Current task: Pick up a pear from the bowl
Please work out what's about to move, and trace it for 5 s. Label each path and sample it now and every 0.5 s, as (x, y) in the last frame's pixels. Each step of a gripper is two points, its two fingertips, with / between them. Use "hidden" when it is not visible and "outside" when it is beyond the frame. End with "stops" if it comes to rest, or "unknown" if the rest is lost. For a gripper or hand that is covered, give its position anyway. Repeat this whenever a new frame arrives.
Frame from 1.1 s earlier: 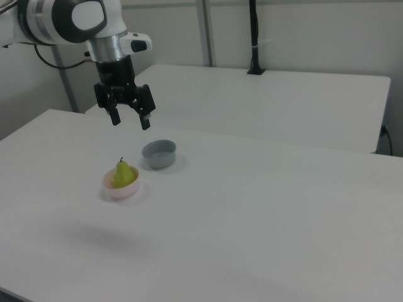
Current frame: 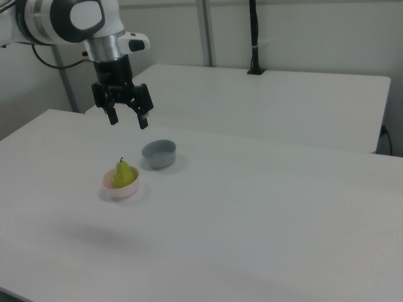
green pear: (123, 176) (123, 176) (123, 176) (123, 176) (123, 176) (123, 176) (122, 176) (121, 176) (119, 169) (116, 163) (116, 155)
gripper: (144, 128)/(117, 124) (117, 120)/(88, 119) (104, 123)/(75, 123) (115, 141)/(88, 141) (125, 163)/(100, 163) (127, 169)/(102, 169) (127, 174)/(107, 174) (129, 176)/(109, 176) (128, 178)/(111, 178) (128, 175)/(111, 175) (118, 152)/(100, 152)

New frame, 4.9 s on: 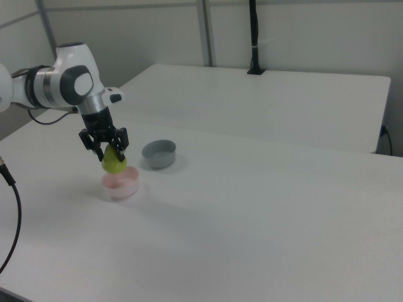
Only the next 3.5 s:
green pear: (114, 159) (122, 146) (147, 154) (177, 168) (187, 184) (190, 187) (192, 189) (193, 190)
gripper: (122, 161)/(104, 161) (124, 144)/(106, 144) (169, 153)/(149, 151) (187, 171)/(168, 169) (197, 186)/(178, 184) (201, 192)/(182, 190) (202, 175)/(176, 172) (171, 148)/(145, 144)

